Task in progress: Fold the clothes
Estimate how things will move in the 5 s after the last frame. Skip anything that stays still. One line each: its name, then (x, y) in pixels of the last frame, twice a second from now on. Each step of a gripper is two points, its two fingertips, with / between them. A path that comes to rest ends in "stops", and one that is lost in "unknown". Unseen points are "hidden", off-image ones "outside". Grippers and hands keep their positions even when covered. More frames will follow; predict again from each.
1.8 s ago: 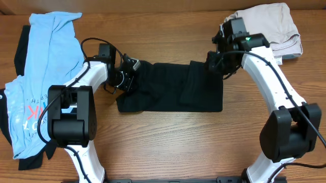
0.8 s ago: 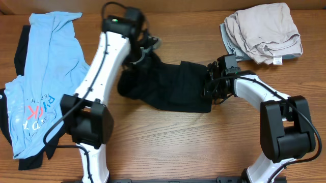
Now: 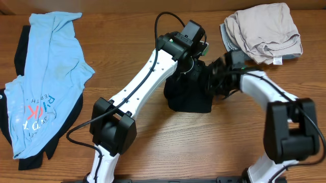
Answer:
black garment: (190, 87) (191, 87) (192, 87) (194, 86) (194, 86) (194, 86) (194, 86) (194, 86) (195, 81) (200, 55) (205, 29)
robot's left gripper: (195, 74)/(195, 74) (197, 72)/(204, 74) (209, 47)/(231, 58) (156, 28)/(179, 33) (148, 31)/(173, 38) (141, 31)/(166, 38) (139, 30)/(165, 38) (137, 32)/(163, 40) (136, 32)/(162, 41) stops
robot's right gripper: (202, 87)/(202, 88) (254, 48)/(256, 50) (256, 53)/(260, 55) (221, 89)/(232, 94) (188, 95)/(200, 92) (188, 106)/(200, 105) (200, 87)/(218, 88) (211, 80)/(227, 85) (193, 84)/(204, 87) (181, 78)/(181, 78) (219, 26)/(219, 26)

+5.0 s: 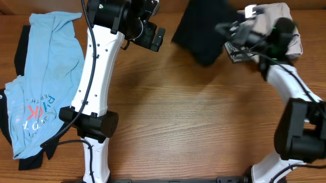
black garment: (205, 29) (254, 16) (270, 14) (267, 28) (267, 28) (267, 28) (267, 28) (268, 32) stops
robot's left gripper: (136, 34)/(161, 42) (136, 34)/(161, 42) (136, 34)/(161, 42) (134, 33)/(160, 42) (135, 29)/(161, 37) (135, 28)/(161, 37) (133, 28)/(159, 37) stops
robot's right gripper: (219, 26)/(219, 26) (271, 8)/(271, 9) (288, 5)/(288, 5) (267, 28)/(269, 46) (291, 28)/(300, 45) outside/(314, 9) (261, 35)/(282, 43) (266, 32)/(289, 41) outside outside (282, 25)/(323, 25)

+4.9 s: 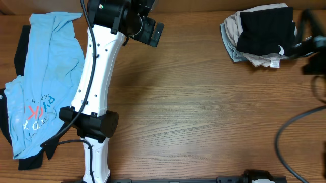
robot's left gripper: (132, 27)/(159, 36) (132, 27)/(159, 36) (132, 27)/(159, 36) (132, 27)/(159, 36) (132, 27)/(159, 36) (134, 28)/(160, 37) (112, 4)/(147, 17) (109, 39)/(138, 51) (96, 93)/(123, 99) (93, 106)/(119, 110) (91, 106)/(118, 109)
robot's right gripper: (299, 15)/outside (238, 74)/(269, 68) (227, 99)/(253, 93) (223, 107)/(248, 102) stops

